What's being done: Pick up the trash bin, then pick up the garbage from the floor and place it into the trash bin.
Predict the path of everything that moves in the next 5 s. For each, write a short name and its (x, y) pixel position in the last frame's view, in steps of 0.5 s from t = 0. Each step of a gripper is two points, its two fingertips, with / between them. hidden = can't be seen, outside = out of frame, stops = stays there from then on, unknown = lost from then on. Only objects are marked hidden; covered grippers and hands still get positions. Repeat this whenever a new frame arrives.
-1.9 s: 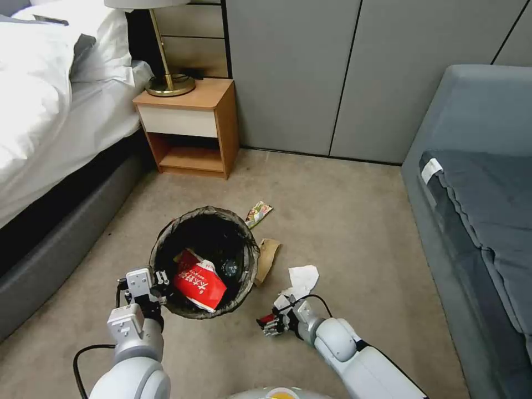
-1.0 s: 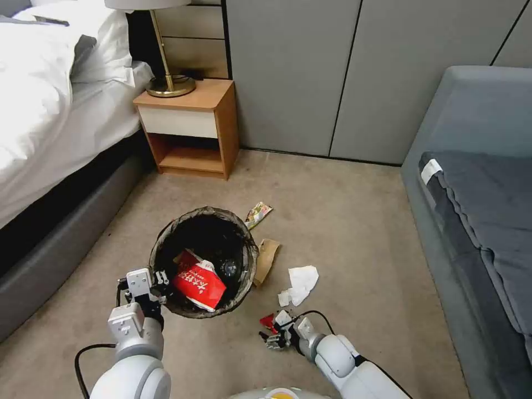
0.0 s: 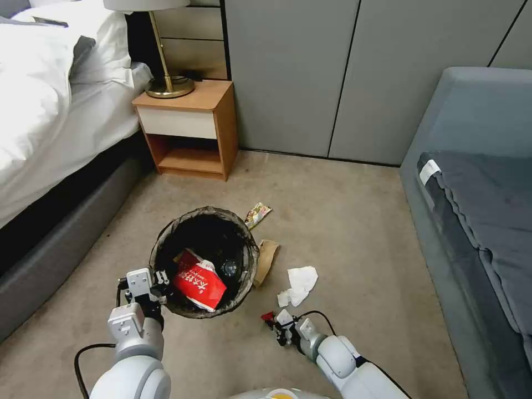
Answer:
black-lined trash bin: (205, 263) (205, 262) (204, 264) (207, 267) (212, 272) (214, 273) (213, 273) (209, 273) (207, 271) stops
small red wrapper: (270, 320) (274, 318) (280, 244) (259, 187) (218, 250) (216, 272) (228, 281) stops
robot's left gripper: (156, 258)/(156, 258) (157, 258)/(157, 258) (156, 260)/(157, 260) (160, 262)/(160, 262) (166, 267)/(166, 266) (166, 267)/(166, 267) (167, 266)/(167, 266) (163, 267)/(164, 267) (161, 266)/(161, 266) stops
robot's right gripper: (273, 324)/(270, 328) (272, 319)/(272, 320) (281, 232)/(281, 232) (252, 175)/(252, 175) (214, 257)/(214, 258) (215, 260)/(205, 271) (228, 251)/(201, 280) (264, 204)/(223, 230) (323, 240)/(281, 253) (328, 236)/(288, 246) (334, 245)/(302, 249)

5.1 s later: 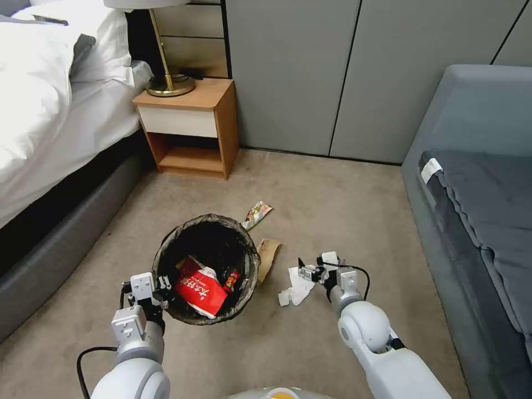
black-lined trash bin: (206, 269) (206, 271) (205, 272) (205, 273) (205, 274) (206, 272) (208, 272) (211, 276) (216, 277) (218, 277) (220, 277)
small red wrapper: (231, 280) (231, 281) (231, 283) (231, 284) (231, 285) (233, 282) (233, 283) (235, 287) (240, 288) stops
white tissue: (299, 284) (299, 284) (299, 284) (299, 284) (299, 279) (297, 270) (282, 247) (247, 211) (220, 265) (218, 276) (219, 285)
robot's left gripper: (159, 264)/(159, 264) (159, 266)/(159, 266) (159, 267)/(159, 267) (157, 268)/(158, 268) (157, 269)/(157, 269) (158, 266)/(159, 266) (159, 267)/(159, 267) (163, 270)/(163, 270) (168, 270)/(168, 270) (172, 270)/(172, 270) (172, 269)/(172, 269)
robot's right gripper: (330, 253)/(300, 257) (319, 268)/(292, 274) (316, 278)/(296, 283) (309, 290)/(302, 292) (306, 290)/(306, 290) (302, 271)/(302, 271) (301, 254)/(300, 254) (260, 219)/(260, 219) (233, 273)/(233, 273) (232, 278)/(226, 284) (245, 272)/(224, 293)

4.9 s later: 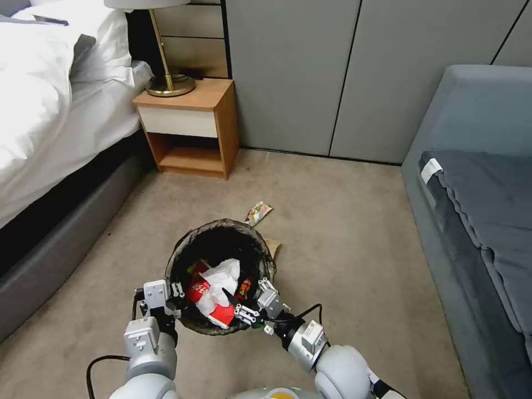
black-lined trash bin: (220, 277) (216, 278) (207, 277) (197, 273) (198, 269) (199, 267) (198, 264) (197, 261) (197, 260) (199, 263) (200, 266)
small red wrapper: (244, 288) (241, 289) (232, 288) (224, 282) (225, 278) (226, 275) (226, 272) (225, 270) (225, 268) (226, 271) (226, 275)
white tissue: (219, 285) (215, 287) (206, 287) (196, 282) (198, 278) (199, 276) (198, 273) (198, 270) (198, 268) (198, 271) (199, 275)
brown paper bag: (265, 261) (265, 261) (265, 261) (265, 261) (265, 261) (263, 276) stops
colorful snack wrapper: (256, 216) (256, 216) (256, 216) (256, 216) (256, 216) (255, 226) stops
robot's left gripper: (172, 269)/(172, 269) (170, 270)/(171, 270) (157, 272)/(157, 272) (149, 269)/(149, 269) (149, 265)/(149, 265) (150, 263)/(150, 263) (151, 262)/(151, 262) (149, 262)/(149, 262) (148, 258)/(149, 257) (150, 261)/(150, 261) (151, 263)/(151, 263)
robot's right gripper: (243, 273)/(225, 292) (253, 253)/(222, 284) (316, 218)/(272, 235) (332, 232)/(289, 244) (330, 229)/(287, 242) (330, 227)/(287, 239) (329, 221)/(286, 234) (326, 203)/(289, 208) (281, 236)/(252, 242) (266, 267)/(240, 275) (272, 281)/(247, 291)

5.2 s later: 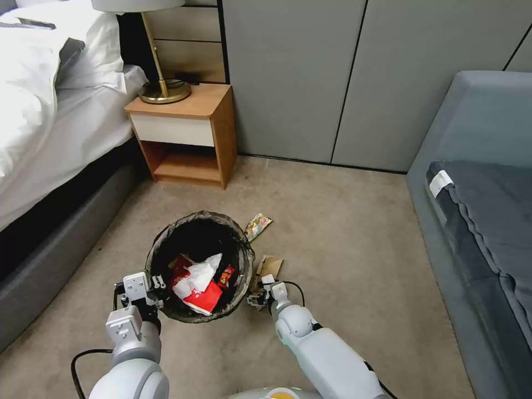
brown paper bag: (264, 280) (268, 276) (267, 270) (268, 207) (243, 178) (204, 221) (206, 252) (210, 258) stops
robot's right gripper: (273, 281)/(249, 291) (268, 280)/(258, 284) (265, 279)/(265, 279) (276, 241)/(276, 241) (254, 171)/(254, 171) (209, 250)/(209, 250) (217, 272)/(217, 272) (227, 268)/(211, 286) (234, 252)/(203, 286) (291, 193)/(247, 211) (320, 220)/(278, 232)

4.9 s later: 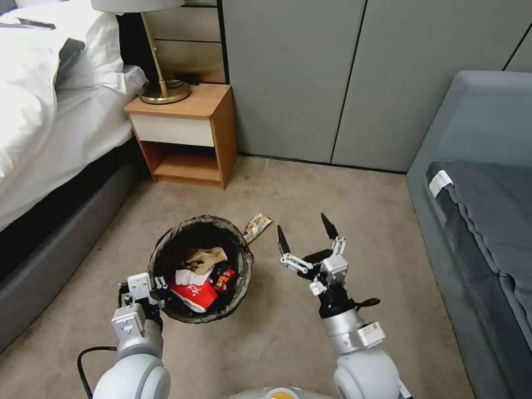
colorful snack wrapper: (255, 229) (255, 229) (254, 249) (253, 275) (252, 284) (252, 284) (252, 284) (252, 284) (252, 282) stops
robot's right gripper: (321, 218)/(279, 230) (315, 221)/(274, 234) (315, 220)/(274, 233) (313, 219)/(273, 232) (311, 217)/(270, 231) (300, 239)/(268, 241) (274, 273)/(246, 280) (270, 289)/(244, 296) (266, 285)/(242, 292) (265, 279)/(241, 286) (259, 277)/(248, 280)

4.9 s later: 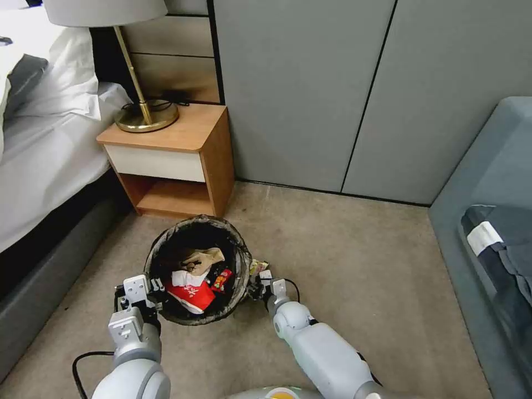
colorful snack wrapper: (253, 280) (255, 275) (258, 255) (267, 180) (233, 221) (213, 259) (212, 264) (211, 269) stops
robot's right gripper: (260, 277)/(247, 281) (252, 277)/(252, 277) (260, 262)/(259, 262) (276, 182)/(275, 182) (229, 216)/(229, 216) (215, 262)/(215, 262) (218, 265)/(204, 279) (232, 247)/(201, 277) (266, 209)/(226, 240) (320, 215)/(277, 231) (337, 217)/(294, 226)

